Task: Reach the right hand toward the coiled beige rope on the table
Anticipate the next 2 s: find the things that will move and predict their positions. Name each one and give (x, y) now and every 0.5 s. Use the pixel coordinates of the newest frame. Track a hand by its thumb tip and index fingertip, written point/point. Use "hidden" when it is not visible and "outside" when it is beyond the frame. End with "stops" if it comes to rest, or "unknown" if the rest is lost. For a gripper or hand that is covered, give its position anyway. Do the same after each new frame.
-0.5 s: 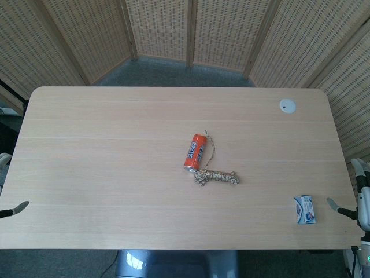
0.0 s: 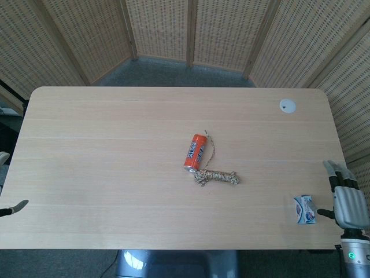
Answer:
right robot hand: (309, 203)/(324, 161) (254, 198)/(257, 159) (232, 197)/(232, 162) (218, 194)/(218, 167) (214, 186)/(219, 175)

